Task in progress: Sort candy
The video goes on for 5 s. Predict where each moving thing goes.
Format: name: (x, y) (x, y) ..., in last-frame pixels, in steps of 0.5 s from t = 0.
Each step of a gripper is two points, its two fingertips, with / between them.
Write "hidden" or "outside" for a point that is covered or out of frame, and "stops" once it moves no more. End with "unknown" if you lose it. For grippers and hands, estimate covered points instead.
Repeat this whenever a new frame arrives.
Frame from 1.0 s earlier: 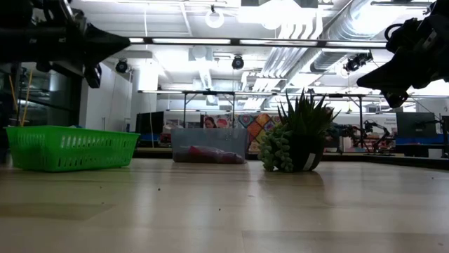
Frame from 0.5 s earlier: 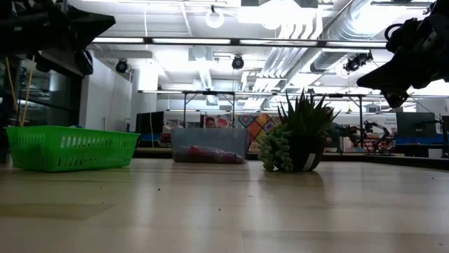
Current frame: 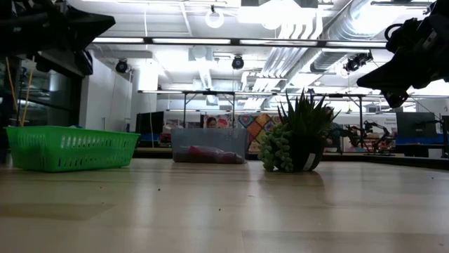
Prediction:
robot's left gripper: (115, 21)/(115, 21) (117, 49)/(117, 49) (115, 58)/(115, 58) stops

